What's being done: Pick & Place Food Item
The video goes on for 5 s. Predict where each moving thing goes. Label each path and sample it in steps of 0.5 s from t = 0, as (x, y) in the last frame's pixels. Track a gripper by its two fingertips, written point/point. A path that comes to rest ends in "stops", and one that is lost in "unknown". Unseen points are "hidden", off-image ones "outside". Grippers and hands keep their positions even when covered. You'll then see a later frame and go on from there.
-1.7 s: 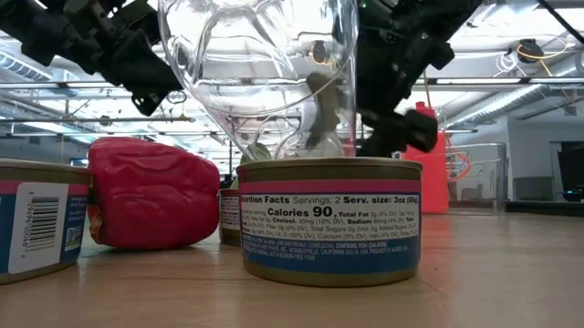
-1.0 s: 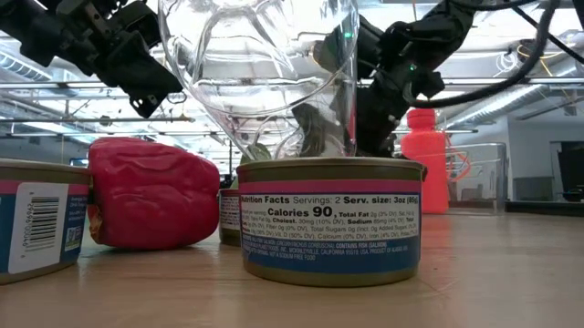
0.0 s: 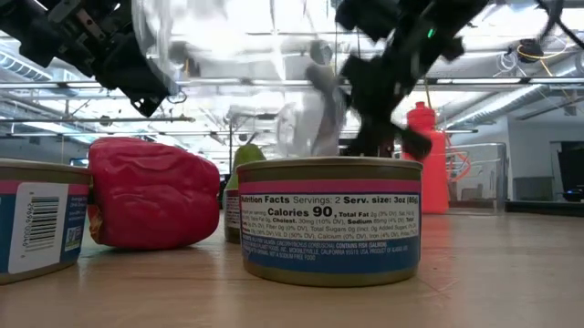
clear plastic bottle: (251, 59) hidden hidden (312, 2) (300, 38) (321, 28) (321, 40) (320, 49) (320, 59) (302, 73) (288, 89)
robot's left gripper: (180, 87)/(179, 85) (176, 82)/(174, 80) (175, 75)/(173, 73) (187, 63)/(186, 61) (204, 30)/(197, 14) (253, 39)/outside (338, 35)/outside (363, 49)/outside (364, 37)/(362, 1) (345, 28)/outside (328, 44)/(327, 23)
robot's right gripper: (329, 165)/(316, 154) (358, 24)/(356, 17) (395, 24)/(392, 17) (382, 42)/(375, 32) (361, 44)/(355, 30) (338, 10)/outside (334, 16)/outside (335, 25)/(332, 6) (335, 29)/(332, 10) outside outside

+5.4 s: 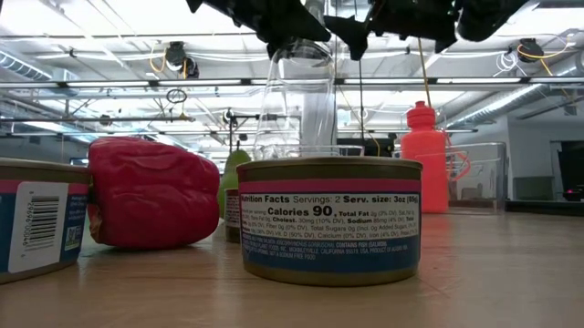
clear plastic bottle: (297, 102) (306, 104) (303, 102) (306, 95) (350, 59) (413, 51) (444, 98) (448, 132) (450, 145) (453, 144) (455, 143)
robot's left gripper: (327, 51)/(329, 36) (329, 48)/(333, 34) (327, 51)/(331, 39) (320, 50)/(327, 30) (276, 27)/(275, 6) (252, 52)/(248, 37) (237, 44)/(236, 40) (238, 42)/(236, 39) (239, 40)/(238, 37) (239, 41)/(239, 38) (237, 46)/(237, 44)
robot's right gripper: outside/(318, 18) outside/(304, 23) outside/(301, 12) outside/(308, 5) outside outside (413, 37)/(420, 38) (422, 79)/(430, 80) (422, 86)/(432, 87) (425, 78)/(438, 80) (427, 65)/(447, 70)

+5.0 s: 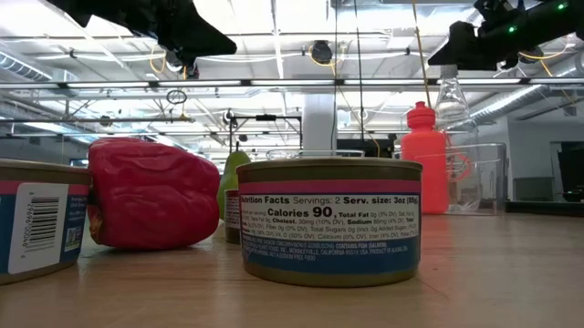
robot's left gripper: (237, 46)/(237, 44) (237, 44)/(236, 41) (199, 24)/(199, 24) (197, 54)/(196, 54) (197, 54)/(196, 53) (193, 68)/(192, 67) (194, 59)/(194, 57) (196, 55)/(195, 53) (225, 80)/(225, 80) (247, 115)/(242, 114) (243, 131)/(241, 130)
robot's right gripper: (427, 65)/(447, 70) outside/(433, 8) (376, 10)/(376, 12) (363, 32)/(363, 33) (356, 40)/(356, 40) (356, 37)/(356, 37) (357, 37)/(357, 38) (319, 56)/(319, 56) (341, 34)/(341, 34) (389, 15)/(389, 15) (394, 13)/(394, 13)

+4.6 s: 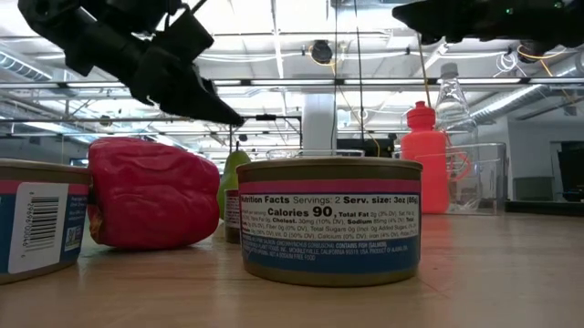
green pear: (241, 190) (241, 190) (241, 190) (241, 190) (241, 190) (263, 189) (286, 188) stops
robot's left gripper: (248, 121)/(243, 120) (243, 131)/(241, 130) (245, 142)/(243, 143) (247, 140)/(245, 140) (246, 140)/(245, 140) (249, 137)/(249, 137) (288, 48)/(288, 48) (296, 46)/(295, 42) (314, 145)/(306, 145) (307, 138)/(302, 137) (305, 142)/(302, 142)

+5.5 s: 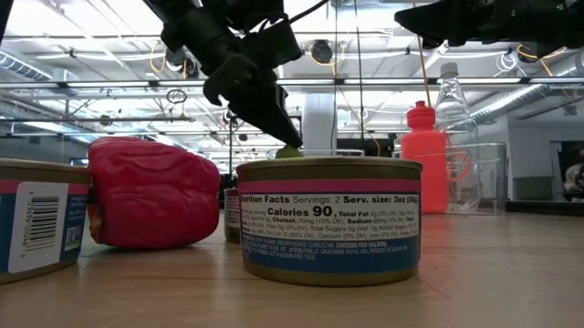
green pear: (289, 188) (334, 93) (297, 115) (297, 168) hidden hidden hidden hidden hidden hidden hidden
robot's left gripper: (301, 144)/(301, 144) (324, 49)/(324, 49) (296, 91)/(296, 91) (304, 147)/(304, 147) (305, 150)/(306, 149) (301, 134)/(307, 130) (223, 36)/(223, 36) (163, 56)/(163, 56) (166, 83)/(166, 83) stops
robot's right gripper: (394, 18)/(394, 18) (394, 17)/(394, 17) (394, 17)/(394, 17) (394, 16)/(394, 16) (394, 14)/(394, 14) (394, 15)/(394, 15) (394, 20)/(394, 20) (393, 22)/(393, 22) (378, 34)/(378, 34) (357, 46)/(357, 46) (344, 71)/(344, 71)

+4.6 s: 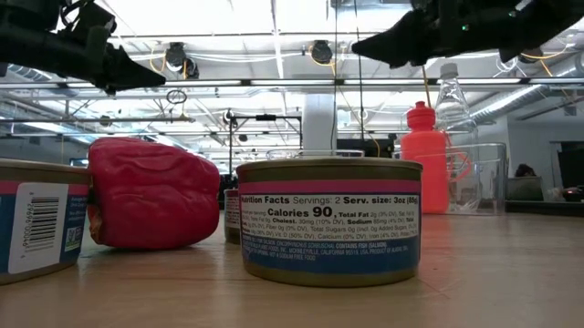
robot's left gripper: (167, 80)/(167, 80) (167, 80)/(167, 80) (168, 67)/(168, 67) (168, 61)/(168, 60) stops
robot's right gripper: (351, 50)/(351, 50) (345, 75)/(345, 76) (343, 94)/(343, 94) (334, 96)/(334, 96) (309, 115)/(309, 115) (284, 182)/(284, 182) (291, 208)/(291, 208) (279, 144)/(279, 144) (278, 166)/(278, 167) (282, 199)/(282, 198) (286, 210)/(286, 210)

